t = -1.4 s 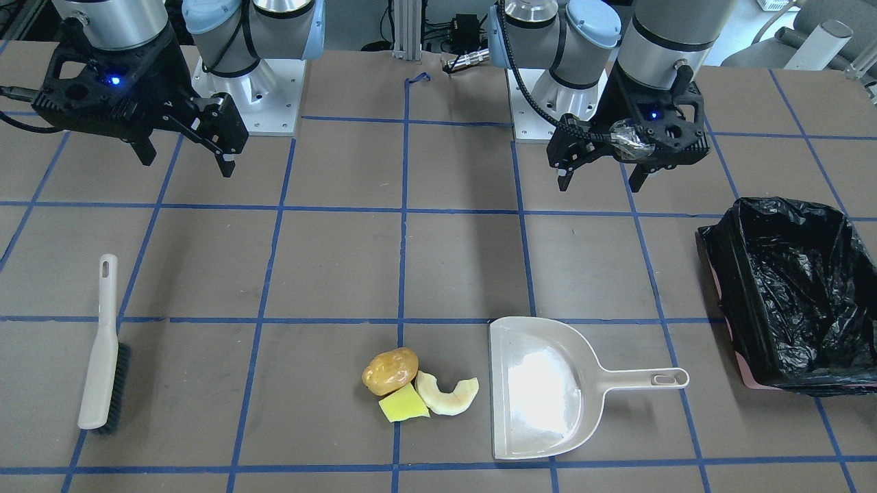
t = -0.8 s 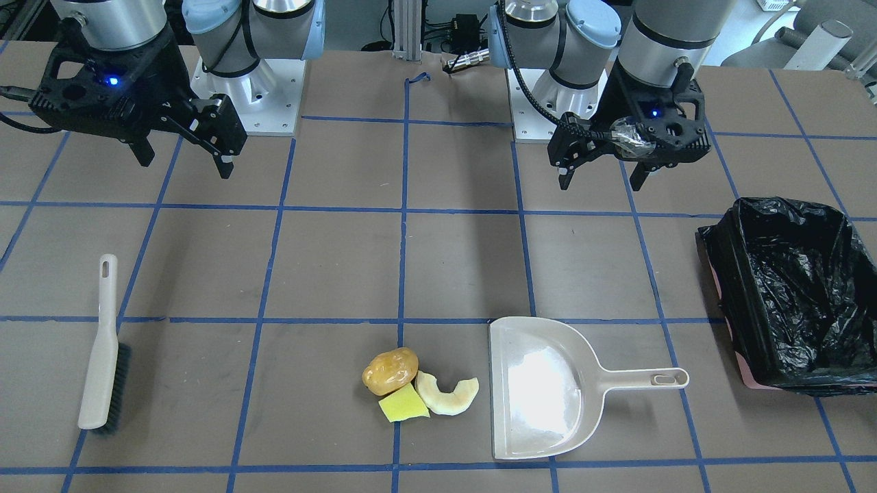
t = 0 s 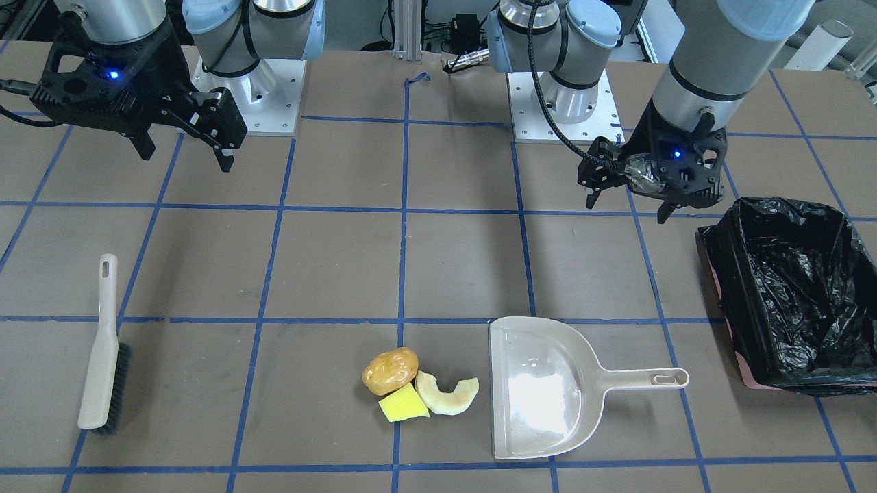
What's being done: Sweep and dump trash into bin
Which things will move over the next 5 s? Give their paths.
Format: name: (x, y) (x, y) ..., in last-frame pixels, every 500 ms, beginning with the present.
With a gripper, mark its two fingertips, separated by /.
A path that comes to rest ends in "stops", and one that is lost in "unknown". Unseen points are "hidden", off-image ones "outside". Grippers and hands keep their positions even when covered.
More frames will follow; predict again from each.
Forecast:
robot's left gripper: (653, 219)/(589, 206) (682, 263)/(623, 232) (665, 322)/(629, 272) (654, 392)/(639, 339) (641, 404)/(632, 352) (641, 403)/(631, 353) (637, 390)/(634, 371) (643, 388)/(640, 369) (644, 387)/(640, 369) (636, 391)/(633, 373) (632, 394)/(629, 375)
robot's right gripper: (227, 168)/(155, 156) (217, 163)/(142, 158) (158, 164)/(78, 168) (108, 174)/(30, 185) (94, 215)/(23, 226) (103, 253)/(40, 263) (119, 281)/(62, 292) (129, 286)/(74, 297) (131, 285)/(83, 295) (127, 288)/(96, 294) (123, 291)/(101, 295)

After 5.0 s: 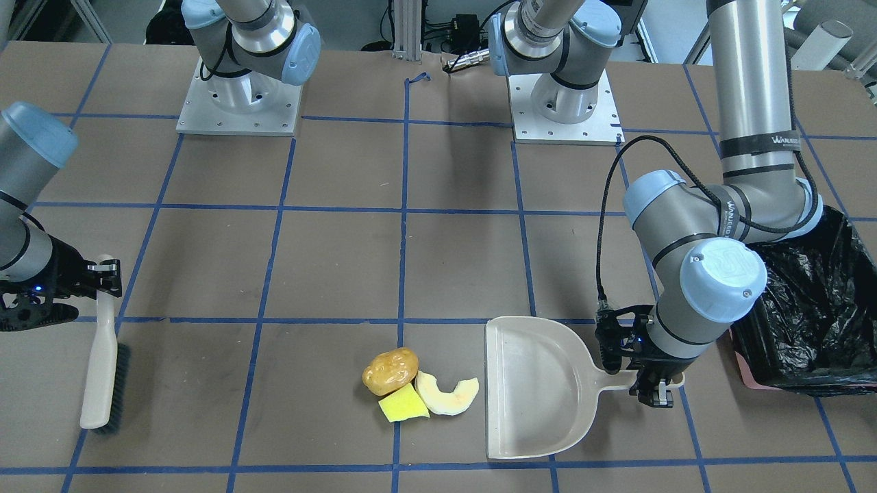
white hand brush: (103, 360) (148, 362) (194, 364) (239, 366) (289, 366) (338, 367) (374, 369) (410, 371) (445, 371) (475, 365) (478, 356)
brown potato: (391, 370) (391, 370) (391, 370) (391, 370) (391, 370) (391, 370) (420, 370) (448, 371) (476, 370) (506, 364) (517, 360)
yellow sponge piece: (403, 404) (403, 404) (403, 404) (403, 404) (403, 404) (403, 404) (425, 411) (446, 418) (470, 421) (501, 411) (508, 406)
pale curved food slice: (447, 396) (447, 396) (447, 396) (447, 396) (447, 396) (447, 396) (466, 401) (485, 407) (506, 411) (534, 410) (543, 408)
robot's right gripper: (123, 291)/(100, 295) (119, 291)/(104, 294) (154, 297)/(138, 299) (259, 294)/(244, 294) (327, 293)/(313, 293) (355, 297)/(341, 297) (381, 304)/(367, 303) (420, 311)/(406, 309) (461, 309)/(447, 307) (492, 302)/(479, 300) (523, 285)/(510, 283)

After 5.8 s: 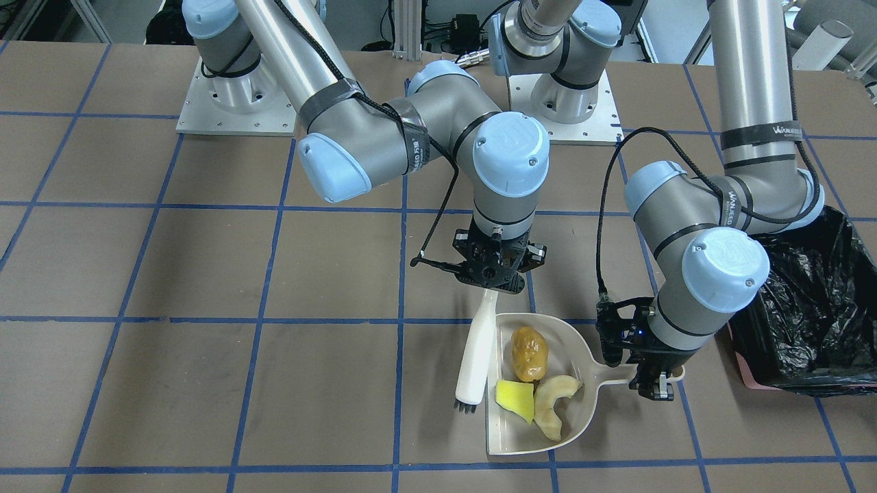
white hand brush: (478, 341) (375, 349) (272, 358) (194, 363) (140, 365) (114, 367) (106, 371) stops
beige dustpan: (551, 382) (593, 364) (636, 347) (712, 323) (821, 292) hidden hidden hidden hidden (869, 398) (749, 416)
brown potato: (529, 353) (570, 334) (612, 315) (690, 290) (803, 259) (835, 252) (807, 262) (786, 272) (776, 283) (766, 293) (765, 294)
yellow sponge piece: (515, 400) (557, 382) (598, 364) (680, 338) (799, 306) (846, 298) (840, 307) (832, 310) (823, 304) (814, 298) (813, 297)
pale curved food slice: (552, 405) (595, 389) (637, 372) hidden hidden hidden hidden (807, 329) (800, 337) (793, 346) hidden
robot's left gripper: (632, 387)/(629, 369) (633, 388)/(629, 369) (679, 365)/(673, 345) (820, 324)/(810, 303) outside outside outside outside outside outside outside
robot's right gripper: (503, 271)/(489, 268) (444, 267)/(429, 263) (311, 279)/(295, 276) (224, 294)/(207, 292) (170, 295)/(154, 295) (131, 288)/(115, 288) (128, 297)/(112, 297) (132, 304)/(117, 304) (133, 305)/(116, 304) (127, 304)/(75, 302) (127, 265)/(61, 259)

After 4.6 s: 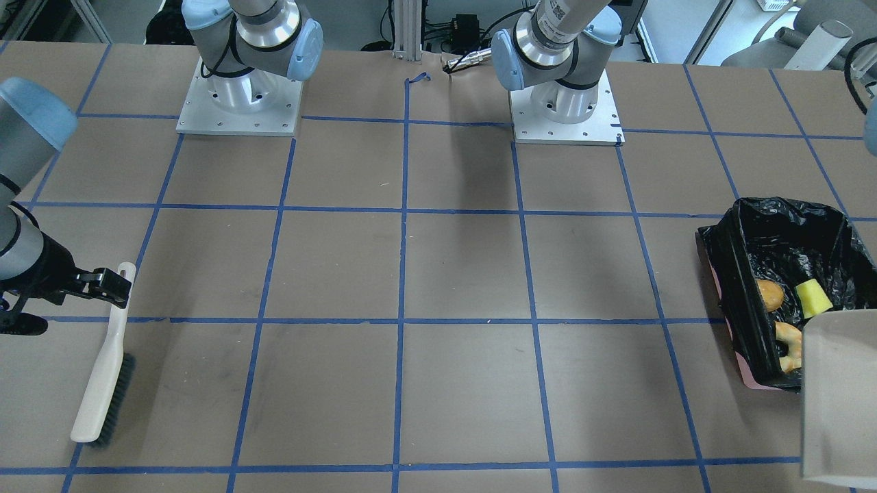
beige dustpan: (869, 398) (733, 418) (623, 422) (563, 394) (557, 393) stops
robot's left gripper: outside outside/(870, 433) (708, 438)/(702, 417) (648, 408)/(645, 388) (641, 402)/(638, 383) (638, 398)/(633, 378) (641, 404)/(622, 348) (662, 340)/(625, 284) (668, 227)/(612, 185) (664, 182)/(598, 168) (659, 176)/(597, 180)
robot's right gripper: (124, 302)/(68, 299) (135, 259)/(68, 253) (188, 204)/(115, 200) (225, 175)/(152, 172) (232, 168)/(160, 166) stops

